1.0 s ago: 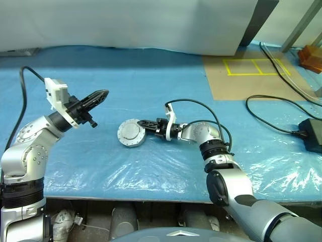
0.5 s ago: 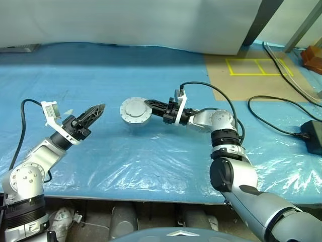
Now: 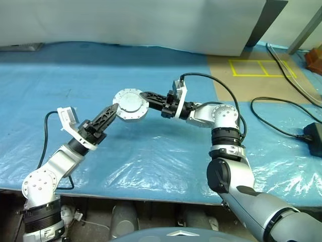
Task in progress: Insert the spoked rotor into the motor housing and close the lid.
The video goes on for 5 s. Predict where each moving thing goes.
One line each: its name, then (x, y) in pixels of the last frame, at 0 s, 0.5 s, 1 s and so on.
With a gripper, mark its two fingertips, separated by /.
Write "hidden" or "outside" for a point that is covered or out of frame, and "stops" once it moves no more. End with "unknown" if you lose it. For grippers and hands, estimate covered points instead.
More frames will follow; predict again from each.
round silver motor housing: (131, 105) (133, 105) (132, 108) (132, 108) (132, 107) (134, 105) (104, 94) (88, 99) (81, 110) (87, 107) (78, 110)
left gripper: (118, 104)/(116, 112) (125, 99)/(123, 108) (127, 103)/(125, 112) (144, 104)/(141, 113) (139, 98)/(137, 107) (140, 96)/(138, 105) (110, 85)/(110, 94) (89, 89)/(90, 98) (77, 100)/(79, 107) (37, 83)/(38, 89) (137, 86)/(150, 89)
right gripper: (140, 94)/(142, 102) (142, 94)/(144, 102) (140, 98)/(142, 106) (140, 98)/(142, 106) (140, 97)/(142, 105) (140, 91)/(143, 102) (139, 91)/(142, 101) (136, 93)/(140, 102) (135, 95)/(139, 104) (139, 89)/(143, 96) (158, 95)/(163, 94)

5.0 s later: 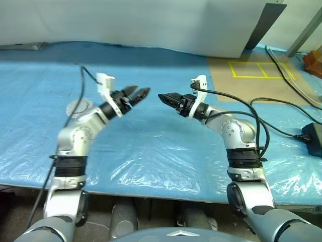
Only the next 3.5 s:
left gripper: (137, 86)/(150, 89) (149, 89)/(162, 97) (144, 80)/(157, 85) (140, 80)/(154, 85) (136, 82)/(150, 86) stops
right gripper: (158, 95)/(163, 94) (165, 97)/(177, 93) (166, 92)/(178, 89) (165, 90)/(177, 87) (156, 93)/(169, 88) (160, 90)/(172, 86) stops

